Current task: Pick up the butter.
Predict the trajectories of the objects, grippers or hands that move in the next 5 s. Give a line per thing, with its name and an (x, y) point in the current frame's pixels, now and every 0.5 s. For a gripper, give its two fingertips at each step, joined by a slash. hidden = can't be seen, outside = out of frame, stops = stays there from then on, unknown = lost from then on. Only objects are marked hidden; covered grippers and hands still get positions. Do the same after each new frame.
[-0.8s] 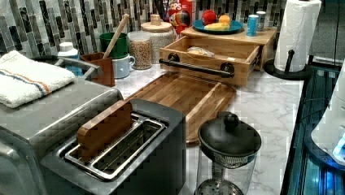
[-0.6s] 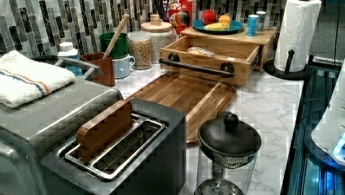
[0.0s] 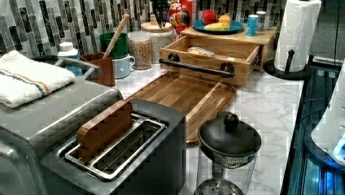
black robot gripper: (161, 28)/(164, 27) (182, 41)/(185, 41) (198, 36)/(202, 36) (214, 32)/(218, 32) (212, 37)/(229, 36) (212, 40)/(235, 39) (216, 44)/(239, 44) (219, 52)/(241, 52) (222, 58)/(240, 59) (225, 64)/(238, 65) (227, 64)/(235, 65)

